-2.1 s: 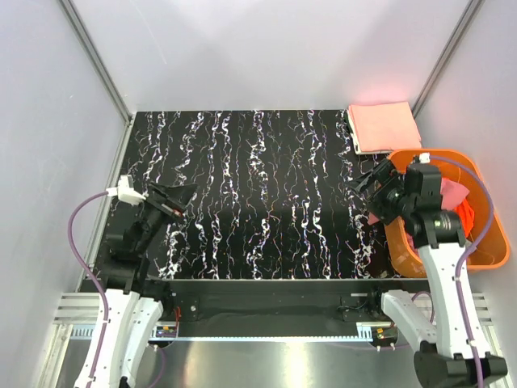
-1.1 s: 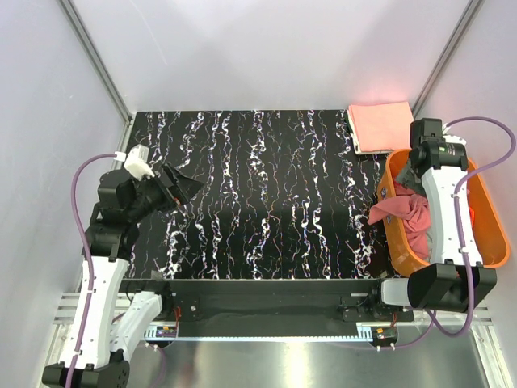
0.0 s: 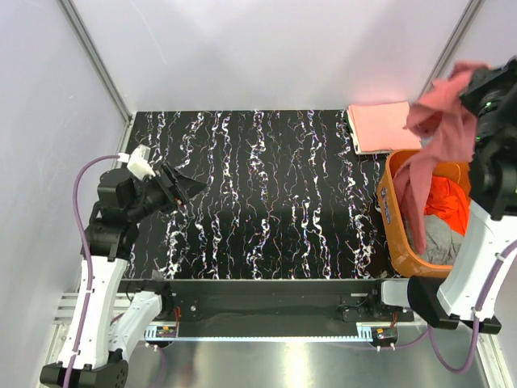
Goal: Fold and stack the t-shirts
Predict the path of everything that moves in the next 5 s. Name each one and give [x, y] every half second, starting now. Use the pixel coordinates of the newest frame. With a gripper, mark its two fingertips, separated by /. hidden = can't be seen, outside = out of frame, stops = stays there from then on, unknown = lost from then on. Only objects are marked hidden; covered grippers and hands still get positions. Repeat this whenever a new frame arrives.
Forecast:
salmon-red t-shirt: [436, 141] [332, 113] [266, 231] [262, 242] [262, 242] [259, 239] [230, 187] [169, 144] [184, 177] [238, 193] [256, 198]
robot's left gripper: [191, 193]/[206, 185] [172, 186]/[188, 176] [178, 192]/[194, 182] [224, 227]/[244, 224] [233, 238]/[251, 233] [242, 221]/[242, 221] [212, 104]/[212, 104] [48, 53]/[48, 53] [166, 37]/[166, 37] [272, 131]/[272, 131] [241, 105]/[266, 113]
robot's right gripper: [479, 67]/[479, 67] [325, 31]/[325, 31] [298, 219]/[307, 228] [307, 237]/[323, 242] [297, 250]/[314, 252] [299, 248]/[299, 248] [279, 161]/[279, 161] [233, 161]/[233, 161] [247, 161]/[247, 161] [314, 196]/[314, 196] [339, 203]/[339, 203]

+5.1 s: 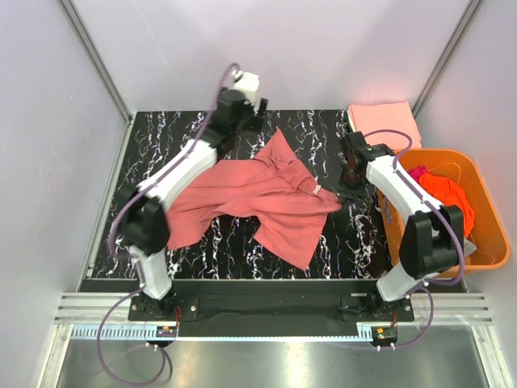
salmon-red t-shirt: [258, 199] [259, 199] [260, 200] [260, 200] [260, 200] [260, 200] [260, 200] [260, 200] [260, 200] [255, 196] [253, 175]
robot's left gripper: [232, 109]/[258, 115] [159, 194]/[180, 182] [161, 244]/[176, 225] [165, 256]/[171, 244] [168, 255]/[173, 243] [170, 250]/[171, 248] [171, 240]/[171, 240] [174, 236]/[174, 236] [175, 236]/[175, 236] [175, 234]/[175, 234] [164, 166]/[164, 166]
robot's right gripper: [341, 204]/[341, 204] [349, 185]/[352, 186] [324, 184]/[350, 193] [320, 205]/[332, 210] [320, 217]/[331, 223] [319, 239]/[337, 250] [318, 261]/[325, 266] [315, 265]/[325, 274] [313, 266]/[319, 273] [317, 263]/[317, 263] [326, 169]/[326, 169]

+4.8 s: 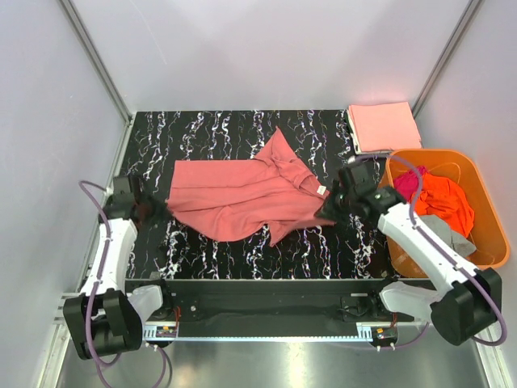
salmon-red t-shirt: [252, 193] [254, 148] [252, 114] [258, 133] [256, 200] [249, 208] [252, 193] [252, 199] [252, 203] stops
robot's left gripper: [171, 212]/[171, 212] [142, 84]/[142, 84] outside outside [98, 55]/[98, 55] [167, 130]/[167, 130] [172, 121]/[172, 121] [170, 144]/[170, 144] [172, 159]/[172, 159] [168, 157]/[168, 157] [168, 164]/[168, 164]
robot's right gripper: [316, 214]/[316, 214] [364, 91]/[364, 91] [406, 12]/[406, 12] outside [406, 30]/[406, 30] [335, 106]/[335, 106] [329, 110]/[329, 110] [328, 130]/[328, 130] [324, 154]/[324, 154] [326, 160]/[326, 160] [327, 169]/[327, 169]

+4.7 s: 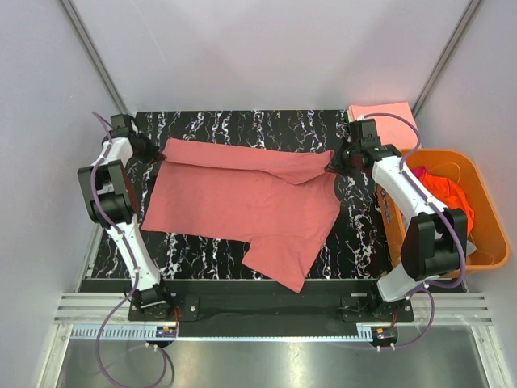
robot's left gripper: [165, 157]/[165, 157] [168, 165]/[168, 165] [166, 166]/[166, 166] [165, 168]/[165, 168] [156, 166]/[162, 159] [177, 161]/[182, 155] [174, 163]/[178, 156] [172, 165]/[176, 158] [170, 166]/[175, 158] [204, 184]/[212, 177] [224, 222]/[233, 216]
robot's right gripper: [326, 168]/[326, 168] [326, 173]/[326, 173] [324, 182]/[324, 182] [322, 192]/[322, 192] [318, 180]/[334, 189] [323, 144]/[338, 152] [321, 146]/[332, 153] [330, 154]/[332, 155] [334, 157]/[339, 160] [304, 169]/[319, 173] [292, 199]/[299, 199]

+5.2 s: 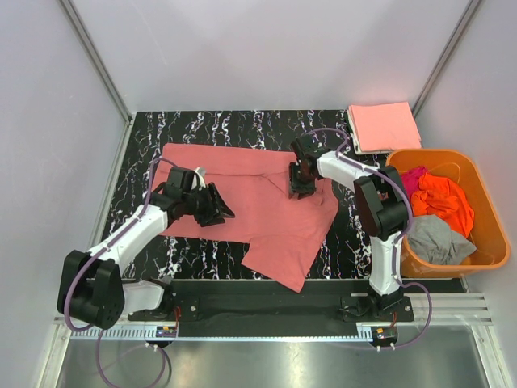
robot's left gripper: [225, 221]/[234, 215] [225, 223]/[234, 217] [232, 219]/[241, 213] [276, 184]/[281, 174] [267, 166]/[273, 159] [253, 181]/[260, 174] [252, 183]/[259, 177] [251, 182]/[257, 176] [253, 180]/[258, 172] [250, 183]/[255, 173] [261, 191]/[266, 183]
robot's right gripper: [290, 197]/[299, 197] [296, 178]/[296, 178] [292, 149]/[307, 149] [315, 153]/[332, 158] [289, 157]/[303, 162] [281, 165]/[291, 169] [282, 165]/[291, 169] [281, 162]/[289, 165] [284, 168]/[284, 168] [275, 183]/[278, 186] [290, 177]/[299, 185]

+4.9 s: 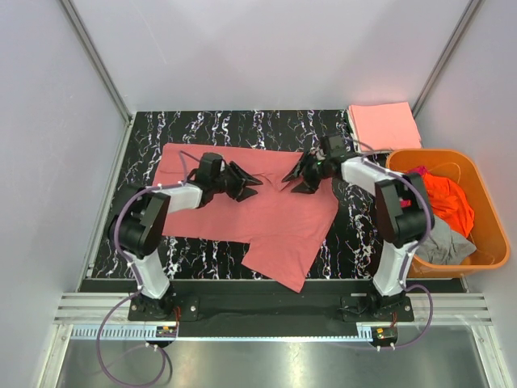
robot's left gripper: [257, 191]/[262, 183] [268, 191]/[274, 182] [273, 192]/[278, 184] [278, 188]/[282, 181] [279, 187]/[280, 185] [280, 184]/[280, 183] [280, 184]/[280, 184] [277, 189]/[277, 189] [273, 190]/[273, 190] [269, 195]/[269, 194] [268, 199]/[268, 199]
robot's right gripper: [283, 182]/[293, 191] [313, 150]/[322, 155] [312, 151]/[320, 155] [313, 153]/[320, 156] [313, 161]/[320, 165] [314, 159]/[320, 162] [316, 160]/[316, 161] [320, 176]/[320, 176] [321, 199]/[321, 199] [319, 203]/[319, 203] [319, 206]/[319, 206]

